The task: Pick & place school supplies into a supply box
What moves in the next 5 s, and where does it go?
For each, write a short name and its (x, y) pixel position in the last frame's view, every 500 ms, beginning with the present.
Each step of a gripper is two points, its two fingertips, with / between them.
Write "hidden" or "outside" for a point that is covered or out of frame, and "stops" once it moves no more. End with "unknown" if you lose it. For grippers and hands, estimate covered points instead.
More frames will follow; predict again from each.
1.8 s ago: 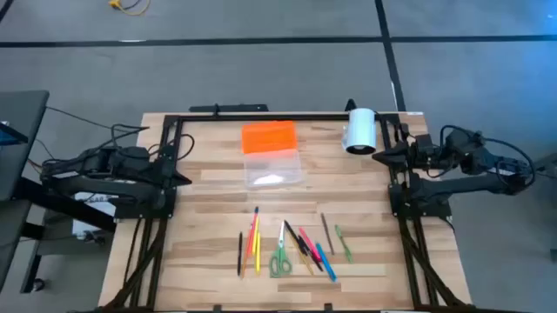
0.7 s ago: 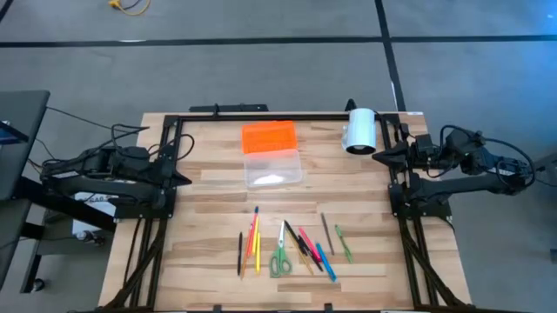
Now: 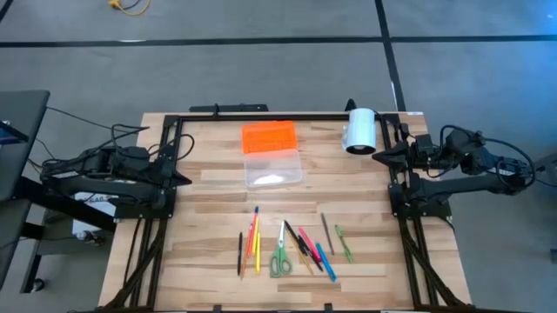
robot's left gripper: (193, 183)/(193, 183) (195, 181)/(195, 181) (196, 180)/(196, 180) (200, 173)/(200, 173) (191, 129)/(191, 129) (188, 125)/(188, 125) (198, 135)/(198, 135) (249, 182)/(249, 183) (251, 199)/(250, 209) (239, 199)/(240, 209) (238, 187)/(241, 197)
robot's right gripper: (371, 157)/(371, 157) (371, 157)/(371, 157) (371, 157)/(371, 157) (374, 152)/(374, 152) (378, 143)/(378, 143) (371, 144)/(371, 144) (348, 158)/(348, 158) (325, 167)/(324, 163) (315, 197)/(315, 190) (334, 222)/(338, 218) (340, 244)/(346, 241)

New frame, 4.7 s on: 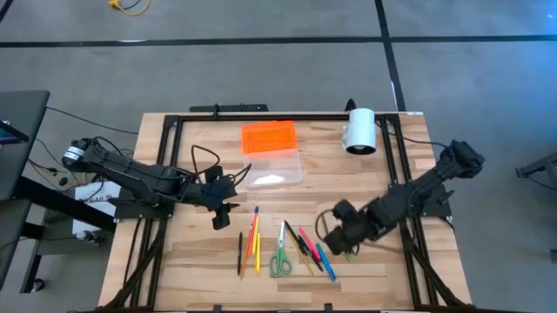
green pen: (344, 244) (344, 244) (344, 244) (344, 244) (344, 244) (344, 244) (343, 243) (337, 229) (331, 215) (325, 201) (305, 168)
robot's left gripper: (238, 194)/(239, 204) (240, 184)/(242, 194) (241, 187)/(243, 196) (241, 185)/(244, 194) (241, 185)/(244, 194) (241, 183)/(244, 192) (240, 181)/(244, 189) (240, 180)/(244, 188) (240, 179)/(244, 187) (240, 179)/(244, 187) (228, 184)/(233, 192)
robot's right gripper: (338, 236)/(343, 232) (338, 247)/(343, 243) (344, 244)/(350, 241) (343, 246)/(348, 243) (345, 247)/(350, 244) (348, 244)/(349, 243) (344, 234)/(345, 233) (342, 229)/(342, 229) (334, 218)/(334, 217) (324, 202)/(324, 202) (306, 170)/(306, 170)

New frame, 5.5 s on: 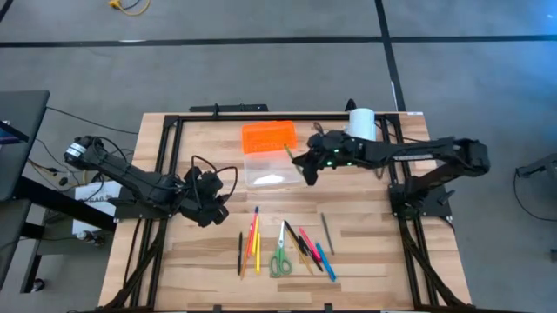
green pen: (293, 159) (286, 164) (279, 169) (275, 173) stops
robot's left gripper: (223, 187)/(228, 194) (223, 189)/(228, 197) (223, 189)/(228, 197) (222, 200)/(228, 208) (243, 244)/(248, 250) (232, 243)/(240, 246) (236, 243)/(244, 245) (235, 248)/(243, 252) (235, 249)/(242, 254) (235, 250)/(242, 255) (229, 248)/(235, 252)
robot's right gripper: (292, 161)/(292, 161) (278, 163)/(278, 163) (283, 163)/(284, 160) (283, 168)/(285, 162) (309, 171)/(311, 164) (328, 170)/(330, 163) (332, 166)/(334, 159) stops

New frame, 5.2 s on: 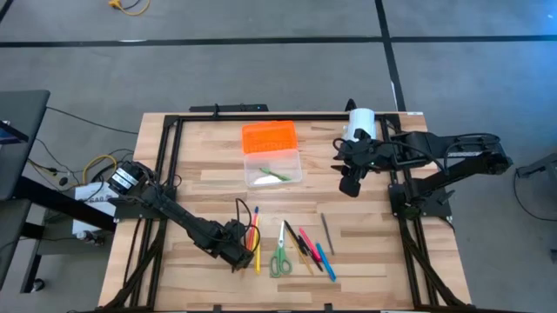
black pen: (238, 252) (232, 253) (232, 253) (233, 253) (237, 242) (247, 215) (257, 188) (266, 166) (268, 163) (266, 172) (269, 182)
robot's left gripper: (228, 248)/(233, 251) (230, 250)/(232, 252) (233, 248)/(234, 250) (234, 247)/(236, 249) (236, 243)/(238, 245) (247, 226)/(248, 227) (264, 190)/(265, 191) (267, 157)/(267, 158) (269, 158)/(269, 160) (269, 160)/(270, 166) (268, 171)/(269, 180)
robot's right gripper: (332, 167)/(334, 160) (332, 167)/(334, 160) (332, 167)/(334, 160) (332, 169)/(334, 162) (332, 169)/(334, 162) (329, 168)/(332, 161) (329, 168)/(331, 161) (328, 167)/(331, 161) (322, 165)/(325, 159) (320, 169)/(323, 163) (328, 203)/(332, 197)

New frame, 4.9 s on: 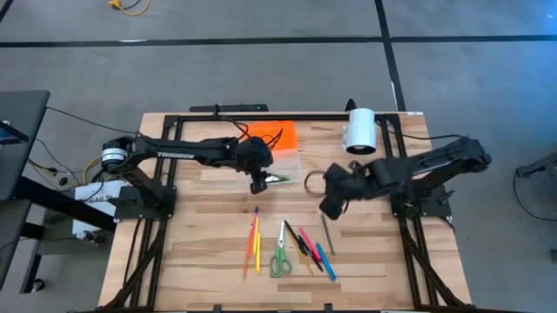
robot's left gripper: (269, 168)/(271, 176) (255, 176)/(255, 185) stops
robot's right gripper: (328, 195)/(332, 189) (324, 231)/(329, 227) (323, 240)/(329, 237) (324, 239)/(330, 236) (325, 238)/(330, 235) (330, 236)/(332, 235) stops

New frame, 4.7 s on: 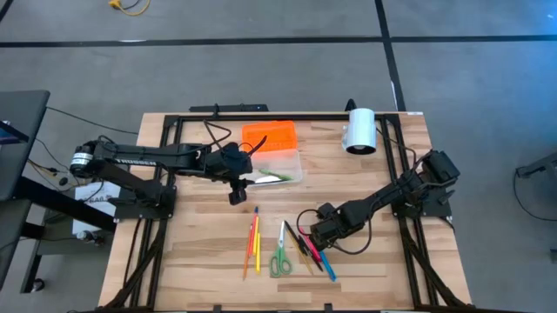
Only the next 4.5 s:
gray pen: (327, 234) (322, 219) (311, 191) (290, 163) (279, 166) (280, 171) stops
robot's left gripper: (252, 173)/(254, 181) (252, 173)/(254, 181) (252, 173)/(254, 181) (244, 182)/(247, 191) (235, 184)/(239, 192) (232, 183)/(237, 191) (235, 197)/(240, 204) (240, 229)/(245, 235) (252, 256)/(257, 262) (244, 251)/(248, 259)
robot's right gripper: (329, 235)/(330, 234) (328, 232)/(328, 231) (312, 194)/(313, 193) (291, 162)/(292, 162) (277, 166)/(278, 165) (278, 167)/(280, 163) (289, 171)/(291, 165) (314, 168)/(316, 161) (328, 167)/(330, 159) (334, 165)/(336, 158)

